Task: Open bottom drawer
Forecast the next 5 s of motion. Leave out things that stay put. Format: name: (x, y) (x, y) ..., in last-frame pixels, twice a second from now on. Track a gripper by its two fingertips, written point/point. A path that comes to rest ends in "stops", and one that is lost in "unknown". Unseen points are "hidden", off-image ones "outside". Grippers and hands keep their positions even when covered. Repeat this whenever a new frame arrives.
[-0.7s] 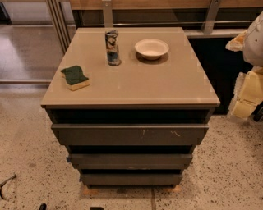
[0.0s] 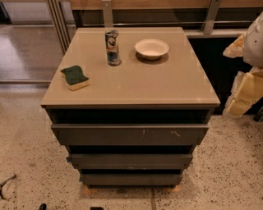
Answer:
white robot gripper with yellow fingers: (224, 54)/(228, 115) (203, 100)/(207, 133) (182, 146)/(185, 151) (181, 157)/(184, 162) (180, 167)/(183, 173) (172, 188)/(174, 193) (169, 195)/(171, 200) (168, 199)/(170, 203) (165, 195)/(167, 200) (162, 192)/(163, 197) (162, 193)/(163, 197)

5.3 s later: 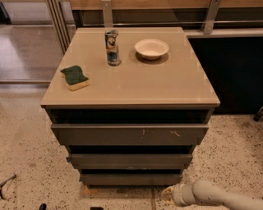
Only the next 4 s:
gray drawer: (131, 178) (131, 178) (131, 178) (131, 178) (131, 178) (131, 179) (131, 181) (131, 183) (130, 186)
white robot gripper with yellow fingers: (162, 193)/(163, 198) (160, 180)/(163, 207) (156, 173)/(162, 208) (152, 172)/(156, 208) (148, 171)/(152, 206) (148, 172)/(152, 208) (148, 175)/(155, 208) (149, 180)/(158, 208) (151, 186)/(163, 208)

